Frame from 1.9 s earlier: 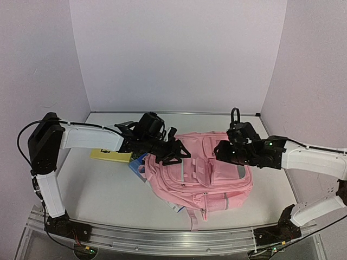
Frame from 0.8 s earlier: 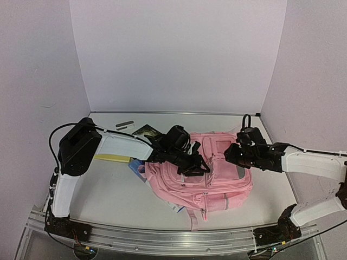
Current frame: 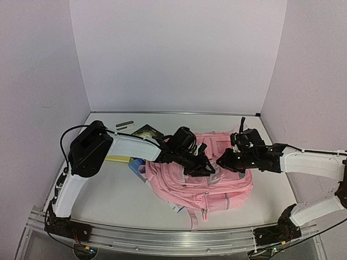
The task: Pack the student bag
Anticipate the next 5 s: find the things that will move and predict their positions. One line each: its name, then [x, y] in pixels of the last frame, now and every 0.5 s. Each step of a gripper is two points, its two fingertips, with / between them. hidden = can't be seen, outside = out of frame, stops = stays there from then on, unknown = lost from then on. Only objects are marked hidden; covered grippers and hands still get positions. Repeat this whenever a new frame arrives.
robot's left gripper: [210, 175]/[214, 173] [211, 175]/[216, 173] [207, 175]/[213, 173] [188, 158]/[195, 154] [158, 147]/[168, 141] [148, 158]/[161, 153] [145, 165]/[159, 159] [148, 170]/[157, 166] [153, 169]/[156, 168] [156, 169]/[158, 168] [157, 169]/[159, 168]
robot's right gripper: [217, 162]/[221, 163] [216, 166]/[219, 168] [216, 169]/[218, 170] [217, 169]/[218, 170] [215, 164]/[220, 166] [200, 159]/[209, 161] [188, 185]/[197, 186] [188, 185]/[198, 186] [181, 188]/[189, 187] [173, 186]/[180, 186] [176, 189]/[182, 189]

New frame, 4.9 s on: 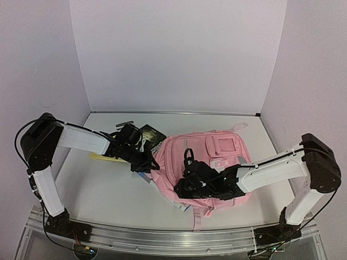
pink backpack: [202, 170] [207, 172] [211, 174] [211, 174] [210, 174] [210, 174] [210, 174] [210, 173] [208, 173] [207, 172] [205, 169]
blue and white clip file: [168, 179] [171, 182] [174, 184] stops
small patterned blue book: [164, 161] [167, 164] [170, 165] stops
robot's left gripper: [157, 169]/[159, 168] [161, 172]/[163, 172] [165, 176]/[167, 176] [164, 177]/[166, 176] [162, 175]/[164, 175] [162, 177]/[164, 177] [162, 176]/[163, 175] [161, 175]/[163, 174] [160, 173]/[161, 172] [159, 173]/[161, 172] [154, 167]/[156, 166]
robot's right gripper: [175, 189]/[181, 189] [177, 187]/[178, 187] [176, 171]/[176, 171] [175, 152]/[176, 152] [175, 148]/[176, 149] [179, 131]/[190, 136] [174, 166]/[189, 163] [181, 171]/[192, 168] [186, 165]/[196, 163] [187, 158]/[190, 157] [201, 145]/[202, 145]

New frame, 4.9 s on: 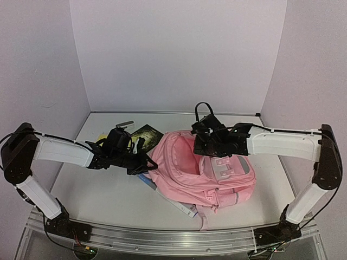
pink backpack: [204, 170] [209, 169] stops
white and grey stapler: [125, 126] [125, 126] [125, 126] [125, 126] [125, 126] [126, 125] [125, 121] [128, 116] [157, 133] [179, 152] [188, 156]
robot's left gripper: [154, 167]/[156, 166] [135, 151]/[147, 146] [108, 116]/[122, 117] [114, 117]/[125, 125] [117, 124]/[126, 132] [119, 126]/[125, 130] [121, 127]/[124, 130] [120, 115]/[124, 116] [154, 140]/[158, 138] [175, 158]/[178, 155] [182, 162]/[185, 159]
robot's right gripper: [202, 145]/[203, 146] [198, 147]/[199, 148] [196, 149]/[197, 149] [194, 151]/[195, 151] [194, 151]/[195, 152] [194, 152]/[195, 153] [195, 152]/[196, 152] [197, 150]/[198, 150] stops

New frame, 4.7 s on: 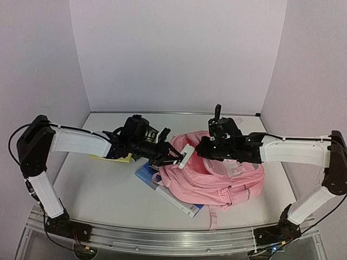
white and grey stapler: [185, 156] [190, 156] [196, 155] [198, 156] [199, 157] [199, 159] [199, 159] [199, 160] [199, 160] hidden hidden
robot's left gripper: [178, 161]/[182, 158] [185, 159]/[188, 155] [193, 154]/[197, 150] [175, 147]/[187, 145] [169, 147]/[176, 153] [175, 142]/[178, 146] [178, 143]/[180, 145] [179, 145]/[179, 146] [178, 147]/[178, 148] [177, 158]/[177, 158] [176, 162]/[176, 163]
robot's right gripper: [197, 149]/[198, 149] [197, 148]/[198, 149] [196, 148]/[197, 149] [196, 148]/[197, 148] [195, 151]/[196, 151] [194, 151]/[196, 152] [194, 153]/[195, 153] [193, 153]/[194, 154] [193, 154]/[194, 155] [189, 158]/[190, 159] [188, 152]/[199, 156]

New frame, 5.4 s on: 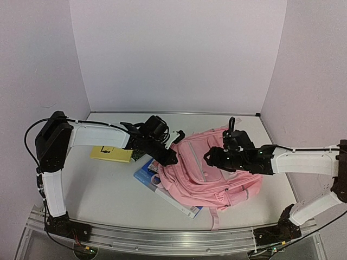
pink backpack: [209, 169] [208, 168] [203, 167] [202, 168] [203, 168] [205, 170] [203, 170] stops
blue and white clip file: [173, 186] [172, 186] [168, 186] [170, 189] [174, 192] [178, 194] stops
small patterned blue book: [169, 167] [167, 167] [162, 168] [162, 174] [164, 180] [167, 182] stops
robot's left gripper: [176, 162]/[176, 163] [176, 163]/[176, 163] [171, 165]/[172, 165] [171, 171]/[171, 171] [175, 177]/[175, 177] [177, 179]/[177, 180] [175, 178]/[175, 179] [174, 178]/[175, 178] [173, 182]/[174, 182] [175, 186]/[175, 186] [188, 193]/[190, 194]
robot's right gripper: [205, 157]/[217, 161] [211, 172]/[217, 173] [210, 171]/[211, 172] [209, 170]/[209, 170] [207, 165]/[207, 165] [206, 154]/[215, 158] [214, 171]/[223, 176] [212, 181]/[216, 184] [214, 180]/[214, 180] [214, 179]/[215, 180] [216, 178]/[217, 179]

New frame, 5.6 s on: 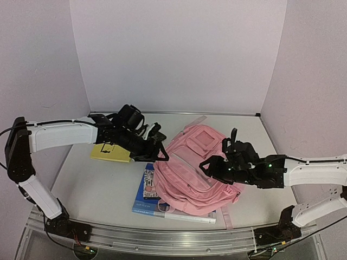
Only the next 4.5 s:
pink backpack: [202, 170] [202, 170] [202, 170] [202, 170] [201, 169] [199, 167] [196, 165] stops
blue and white clip file: [178, 194] [178, 194] [178, 194] [177, 194] [177, 193] [177, 192] [175, 190] [171, 188] stops
small patterned blue book: [165, 184] [165, 184] [165, 183] [165, 183] [165, 182] [164, 182] [162, 180] [159, 178] stops
robot's left gripper: [156, 161]/[169, 160] [148, 170]/[160, 165] [153, 172]/[163, 167] [160, 170]/[161, 170] [160, 169]/[161, 169] [155, 162]/[155, 161] [152, 151]/[152, 151] [139, 139]/[147, 136] [145, 163]/[156, 160] [150, 162]/[151, 162]
robot's right gripper: [201, 166]/[210, 170] [189, 194]/[197, 195] [190, 195]/[197, 196] [191, 192]/[197, 193] [190, 189]/[191, 189] [188, 190]/[188, 190] [190, 198]/[190, 198] [193, 195]/[194, 195] [194, 192]/[194, 192] [195, 190]/[196, 190]

